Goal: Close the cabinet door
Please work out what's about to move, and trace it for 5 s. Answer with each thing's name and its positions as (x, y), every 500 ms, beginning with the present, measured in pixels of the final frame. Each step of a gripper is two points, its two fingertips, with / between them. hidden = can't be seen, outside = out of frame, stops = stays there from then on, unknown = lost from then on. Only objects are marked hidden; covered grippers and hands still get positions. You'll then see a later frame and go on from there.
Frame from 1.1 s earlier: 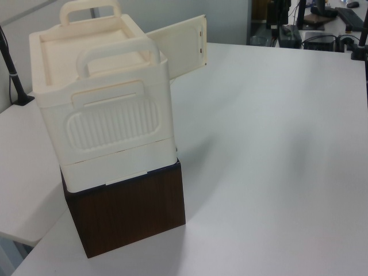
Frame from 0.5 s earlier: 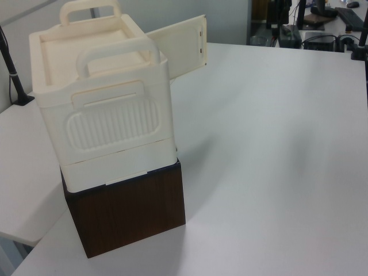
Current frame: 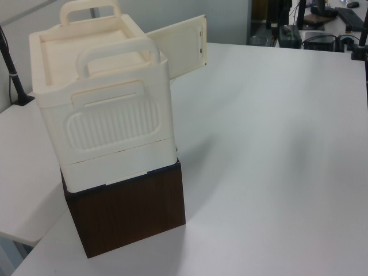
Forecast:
cream cabinet door: (175, 49) (175, 49) (175, 49) (175, 49) (175, 49) (176, 50) (180, 54) (187, 62) (174, 81) (160, 87) (160, 87)
gripper: (286, 25)/(276, 35) (284, 29)/(277, 36) (274, 35)/(272, 36) (234, 28)/(233, 28) (208, 15)/(207, 15) (198, 17)/(198, 17) (203, 33)/(202, 33) (198, 55)/(197, 55) (193, 89)/(192, 89) (182, 98)/(180, 98) (180, 93)/(177, 93)

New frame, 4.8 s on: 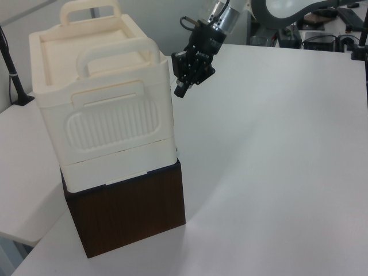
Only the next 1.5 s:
gripper: (178, 96)/(177, 96) (213, 80)/(210, 81) (273, 37)/(265, 43) (284, 32)/(271, 41)

